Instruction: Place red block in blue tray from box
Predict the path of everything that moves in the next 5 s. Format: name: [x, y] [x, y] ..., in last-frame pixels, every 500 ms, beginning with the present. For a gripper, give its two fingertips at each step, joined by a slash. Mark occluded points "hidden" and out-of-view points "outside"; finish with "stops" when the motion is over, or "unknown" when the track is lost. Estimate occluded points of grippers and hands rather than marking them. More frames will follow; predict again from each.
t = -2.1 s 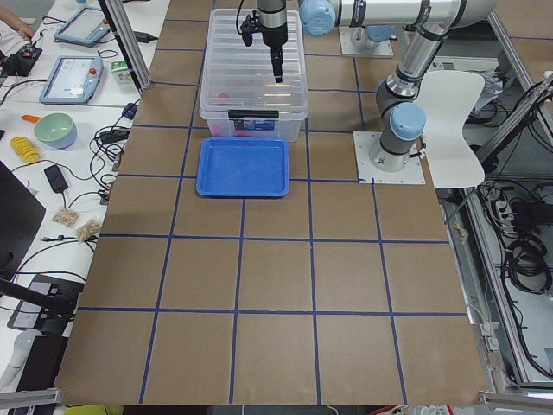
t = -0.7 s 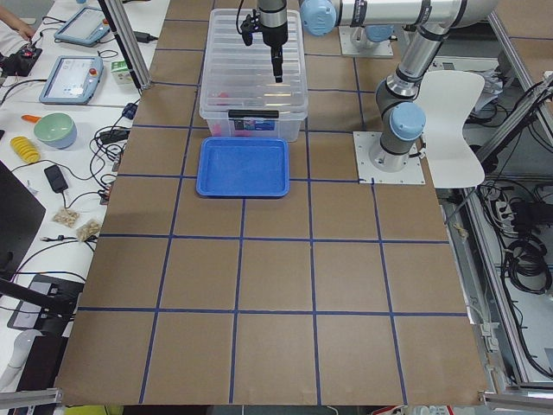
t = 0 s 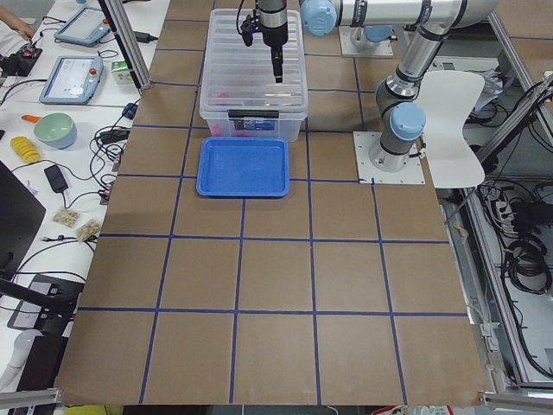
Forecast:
clear plastic box lid: [254, 61] [254, 61] [254, 57] [255, 45] [256, 35] [257, 28] [257, 26] stops
robot's left gripper: [279, 83]/[279, 66] [280, 83]/[279, 66] [280, 83]/[279, 66] [280, 83]/[279, 66] [279, 83]/[278, 66] [270, 81]/[270, 64] [261, 87]/[261, 70] [254, 90]/[254, 75] [253, 99]/[254, 85] [254, 111]/[256, 99] [256, 117]/[258, 104]
robot's right gripper: [259, 16]/[258, 4] [257, 20]/[256, 9] [255, 17]/[254, 6] [254, 9]/outside [256, 2]/outside outside outside outside outside outside outside

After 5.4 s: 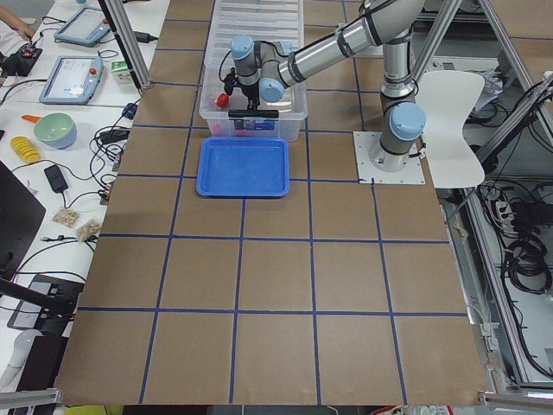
red block: [244, 132] [244, 132] [244, 124] [244, 110] [244, 99] [242, 106] [240, 116] [244, 141] [247, 160] [248, 163] [248, 167]
robot's left gripper: [257, 119]/[259, 106] [255, 123]/[257, 111] [254, 123]/[255, 116] [249, 118]/[250, 112] [246, 103]/[246, 97] [242, 100]/[242, 94] [240, 134]/[241, 126] [247, 159]/[247, 151] [249, 168]/[250, 161] [250, 173]/[250, 166] [250, 175]/[251, 167]

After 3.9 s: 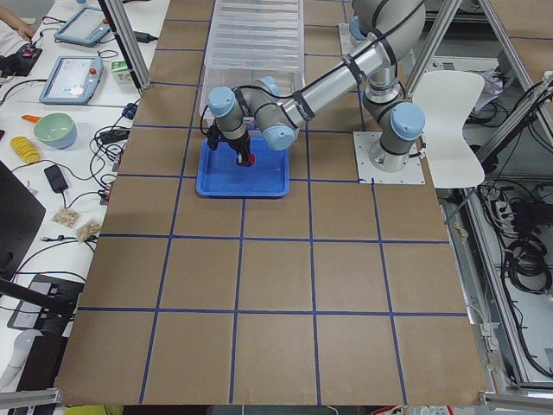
clear plastic box lid: [257, 22] [257, 22] [257, 22] [257, 22] [257, 29] [256, 36] [255, 44] [255, 52] [254, 60] stops
robot's left gripper: [249, 167]/[250, 159] [250, 172]/[250, 165] [250, 174]/[251, 167] [249, 176]/[250, 164] [245, 167]/[247, 147] [242, 126]/[246, 105] [259, 85]/[261, 66] [268, 74]/[270, 56] [270, 76]/[272, 59] stops
robot's right gripper: outside outside outside outside outside outside [264, 8]/outside [262, 12]/[262, 2] [262, 13]/[262, 3] [259, 9]/outside outside

